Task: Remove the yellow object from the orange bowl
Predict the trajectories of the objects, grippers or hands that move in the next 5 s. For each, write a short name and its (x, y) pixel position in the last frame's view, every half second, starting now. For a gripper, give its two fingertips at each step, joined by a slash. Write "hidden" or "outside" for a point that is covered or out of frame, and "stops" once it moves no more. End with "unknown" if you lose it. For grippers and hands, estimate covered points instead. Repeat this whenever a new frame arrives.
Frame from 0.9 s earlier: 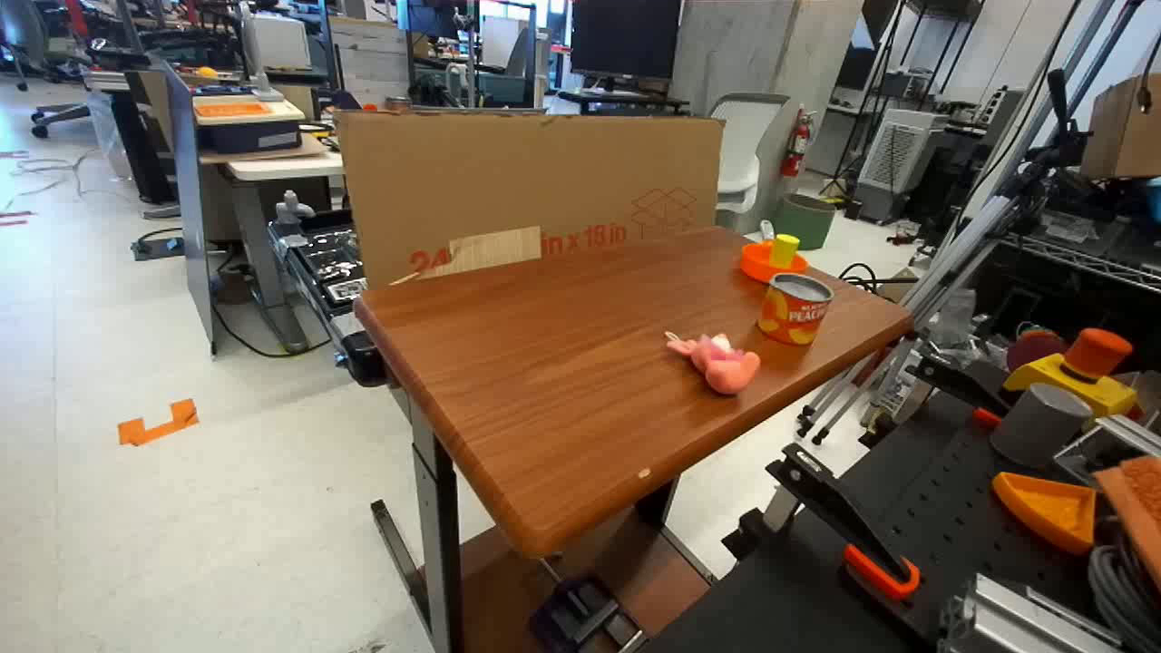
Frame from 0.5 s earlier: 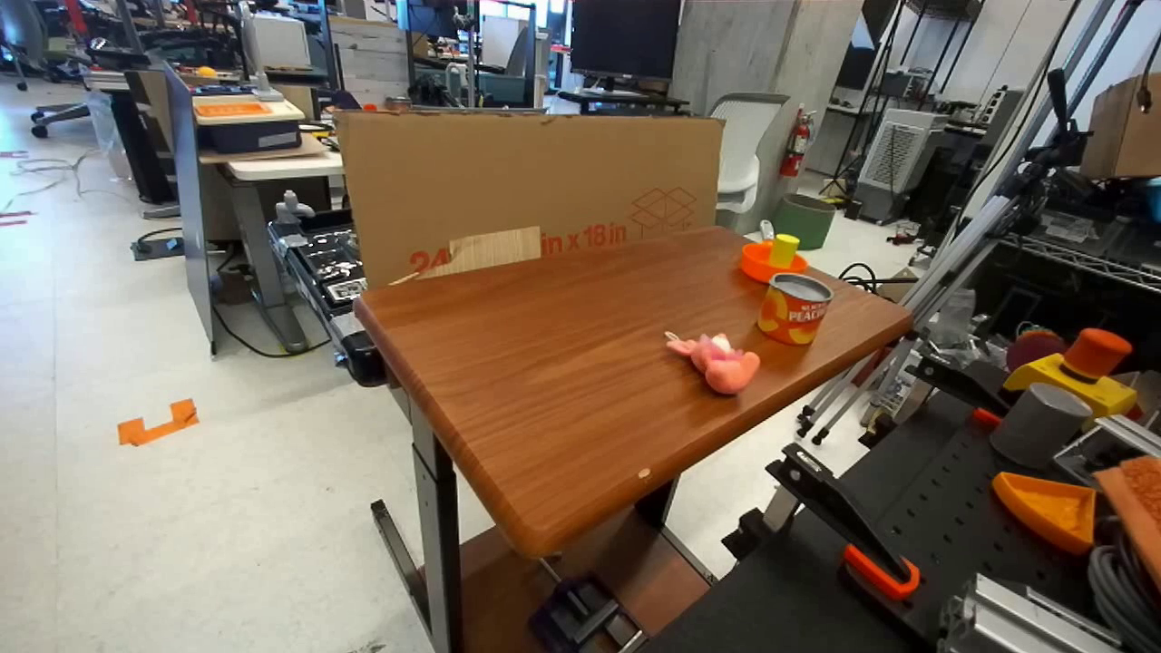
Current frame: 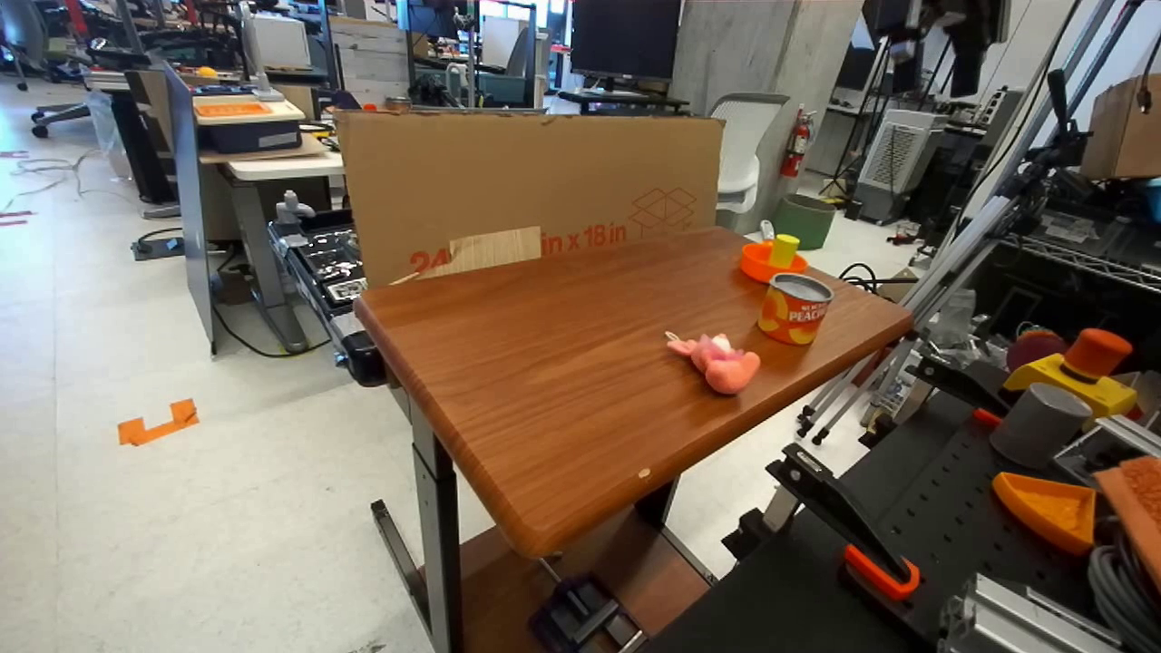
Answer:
yellow cylinder: (782, 256) (782, 256) (782, 256) (782, 256) (782, 255) (781, 251) (781, 224) (734, 180) (645, 208) (592, 229) (589, 237)
gripper: (963, 98)/(908, 97) (884, 176)/(826, 188) (843, 211)/(785, 223) (822, 237)/(765, 252) (805, 251)/(762, 263) (790, 250)/(763, 256) (805, 218)/(775, 224) (748, 181)/(716, 179) (639, 199)/(610, 190) (604, 243)/(576, 235) (616, 258)/(579, 252)

